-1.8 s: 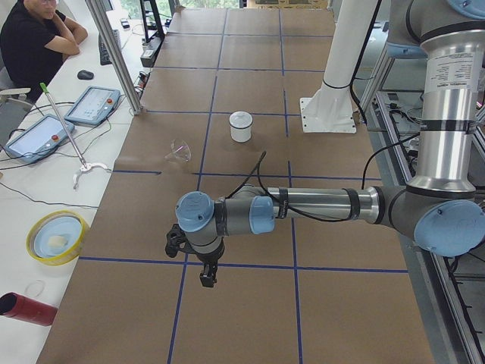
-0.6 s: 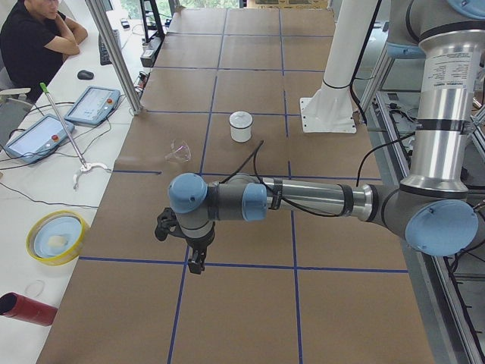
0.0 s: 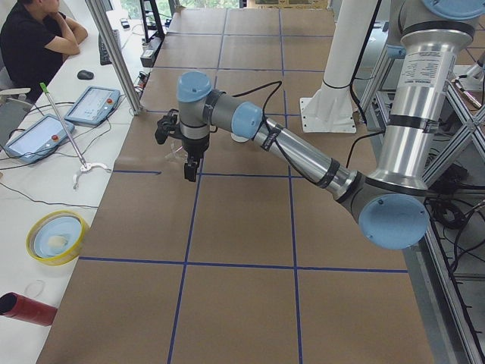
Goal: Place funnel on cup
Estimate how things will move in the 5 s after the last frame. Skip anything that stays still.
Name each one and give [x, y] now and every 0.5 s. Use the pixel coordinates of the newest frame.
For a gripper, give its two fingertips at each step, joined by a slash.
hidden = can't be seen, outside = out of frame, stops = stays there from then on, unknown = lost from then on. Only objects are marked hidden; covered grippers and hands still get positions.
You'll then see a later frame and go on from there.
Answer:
robot's left gripper: [192, 189]/[200, 167] [205, 140]/[212, 122] [216, 130]/[223, 116] [228, 126]/[232, 112] [234, 122]/[238, 109] [238, 123]/[241, 111] [239, 122]/[241, 112] [240, 120]/[241, 113] [241, 119]/[243, 113] [242, 117]/[243, 112] [243, 110]/[244, 105]

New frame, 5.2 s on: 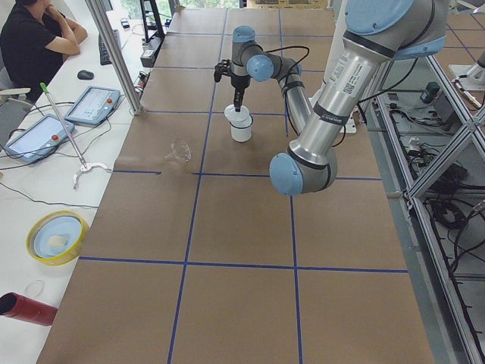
white round lid: [236, 113] [235, 136] [232, 153] [229, 159] stops
robot's left gripper: [239, 110]/[240, 105] [238, 135]/[240, 129] [233, 155]/[235, 150] [230, 159]/[232, 153] [229, 157]/[233, 148] [214, 149]/[218, 134] [205, 146]/[201, 130] [192, 147]/[183, 132] [183, 147]/[172, 132] [182, 148]/[172, 136] [177, 142]/[173, 137]

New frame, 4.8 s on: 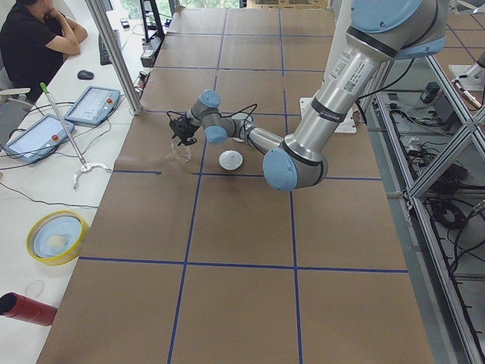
clear funnel: [180, 152] [176, 138] [184, 124] [204, 114] [228, 107] [244, 105] [247, 110] [242, 117] stops
robot's left gripper: [180, 146]/[174, 138] [171, 129]/[171, 129] [177, 114]/[176, 113] [196, 102]/[196, 101] [225, 95]/[225, 94] [246, 98]/[246, 97] [246, 100]/[246, 100] [244, 103]/[243, 99] [241, 105]/[236, 92] [224, 109]/[224, 93] [199, 133]/[203, 116]

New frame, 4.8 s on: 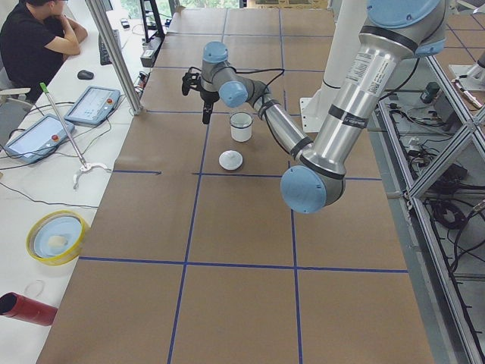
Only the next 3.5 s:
robot's left gripper: [210, 119]/[213, 103] [187, 159]/[195, 142] [186, 196]/[197, 176] [194, 218]/[204, 197] [196, 236]/[206, 214] [200, 262]/[209, 235] [208, 267]/[214, 240] [216, 271]/[221, 243]

